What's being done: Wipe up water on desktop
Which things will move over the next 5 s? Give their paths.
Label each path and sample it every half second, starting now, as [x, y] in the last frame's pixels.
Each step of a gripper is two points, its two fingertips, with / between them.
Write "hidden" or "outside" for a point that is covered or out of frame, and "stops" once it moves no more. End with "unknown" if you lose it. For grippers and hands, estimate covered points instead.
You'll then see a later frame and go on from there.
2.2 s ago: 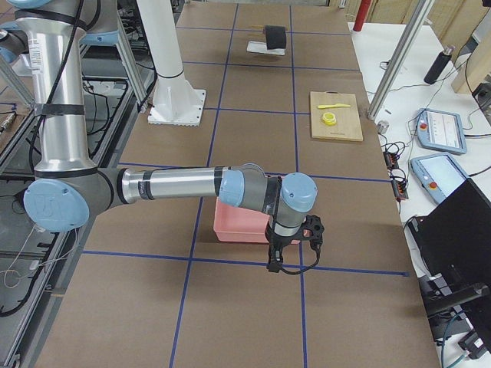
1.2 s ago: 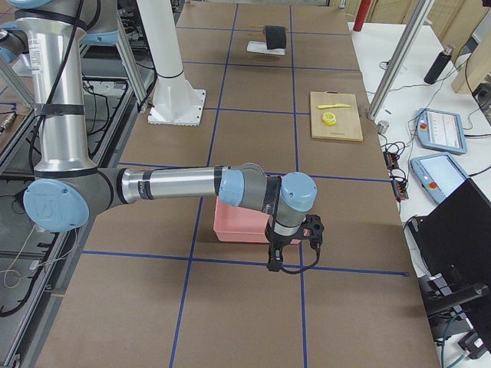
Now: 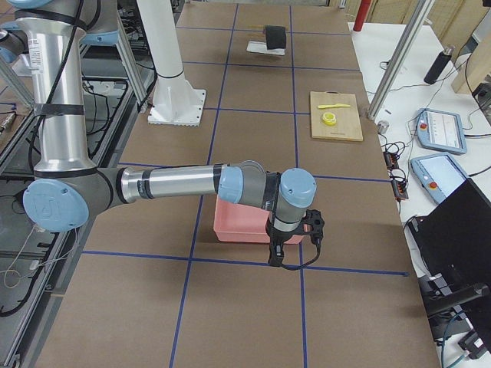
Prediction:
robot's left gripper: outside outside outside outside outside/[283, 3] [277, 9]/[277, 13] [276, 17]/[276, 21] [275, 22]/[274, 26] [274, 27]/[274, 28] stops
robot's right gripper: [272, 234]/[272, 261] [272, 232]/[273, 260] [283, 224]/[286, 251] [287, 217]/[291, 244] [285, 212]/[289, 239] stops

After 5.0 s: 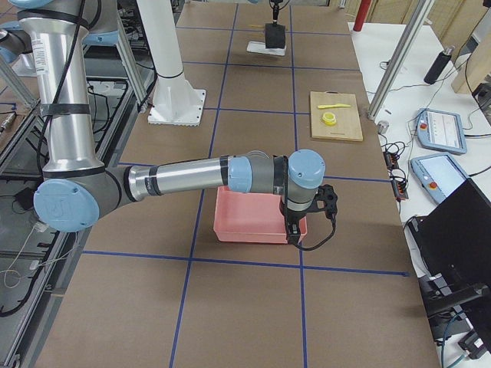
dark grey and pink cloth: [275, 36] [281, 25] [287, 15] [291, 18] [293, 35] [296, 53] [293, 68] [290, 78] [287, 87] [285, 93] [285, 94]
robot's left gripper: [274, 27]/[274, 27] [278, 14]/[278, 14] outside [295, 2]/[296, 2] [299, 23]/[300, 23] [298, 42]/[299, 42] [294, 60]/[295, 60] [293, 70]/[294, 70] [292, 77]/[292, 77] [287, 82]/[287, 82] [286, 83]/[286, 83]
robot's right gripper: [287, 210]/[290, 237] [288, 209]/[291, 236] [291, 197]/[296, 223] [294, 167]/[306, 187] [296, 142]/[312, 158] [290, 113]/[306, 124] [278, 88]/[294, 97] [274, 82]/[289, 90] [273, 81]/[287, 89] [274, 82]/[287, 89] [278, 85]/[284, 89]

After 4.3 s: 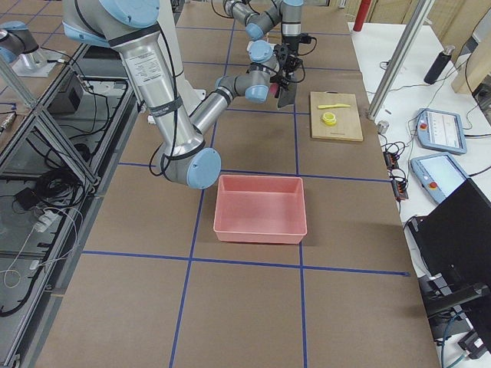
dark grey and pink cloth: [285, 92] [285, 94] [284, 95] [284, 96] [284, 99] [286, 109] [288, 118] [290, 132] [292, 146] [284, 151] [271, 151]
robot's left gripper: [288, 81]/[289, 81] [286, 83]/[286, 83] [286, 83]/[287, 83] [286, 84]/[287, 84] [286, 83]/[291, 84] [286, 77]/[299, 79] [291, 61]/[299, 65] [299, 39]/[301, 45] [302, 25]/[304, 33] stops
robot's right gripper: [273, 81]/[287, 89] [276, 84]/[286, 90] [280, 87]/[282, 88] [280, 89]/[281, 90] [280, 89]/[280, 90] [279, 92]/[279, 92] [283, 104]/[283, 104] [291, 120]/[292, 120] [291, 135]/[291, 135] [275, 142]/[275, 143] [255, 138]/[255, 138]

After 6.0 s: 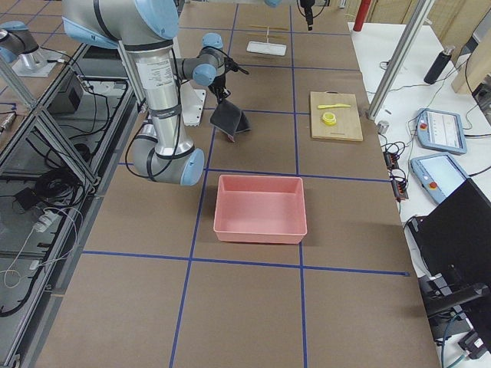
dark grey and pink cloth: [229, 120] [236, 113] [252, 125] [268, 138] [280, 148] [285, 153] [269, 154] [254, 151] [245, 147] [240, 144] [267, 140]
robot's right gripper: [220, 102]/[220, 102] [232, 95]/[232, 95] [254, 112]/[255, 112] [279, 136]/[279, 136] [301, 152]/[301, 152] [293, 147]/[293, 147] [265, 141]/[265, 142] [237, 144]/[238, 144] [222, 136]/[222, 136] [253, 135]/[253, 135] [281, 138]/[281, 138]

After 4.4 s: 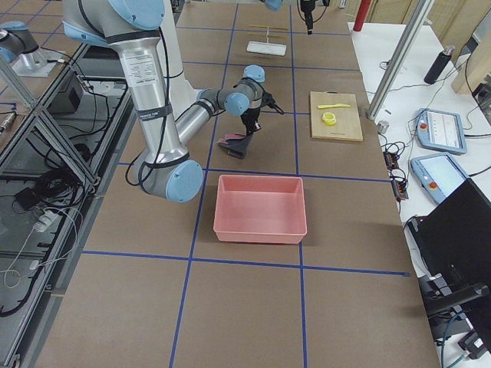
dark grey and pink cloth: [236, 144] [263, 141] [291, 137] [318, 134] [307, 142] [296, 154] [285, 176] [275, 198] [270, 209] stops
robot's left gripper: [307, 25]/[309, 34] [308, 26]/[310, 35] [308, 26]/[310, 35] [308, 26]/[310, 35] [308, 26]/[310, 35] [308, 26]/[310, 35] [308, 25]/[309, 34] [305, 16]/[307, 24] outside outside outside
robot's right gripper: [249, 134]/[249, 135] [278, 138]/[278, 138] [297, 132]/[298, 132] [310, 114]/[310, 114] [310, 101]/[310, 101] [292, 131]/[292, 131] [276, 164]/[277, 166] [271, 187]/[273, 206] [272, 196]/[273, 220] [272, 204]/[273, 229] [267, 221]/[268, 247]

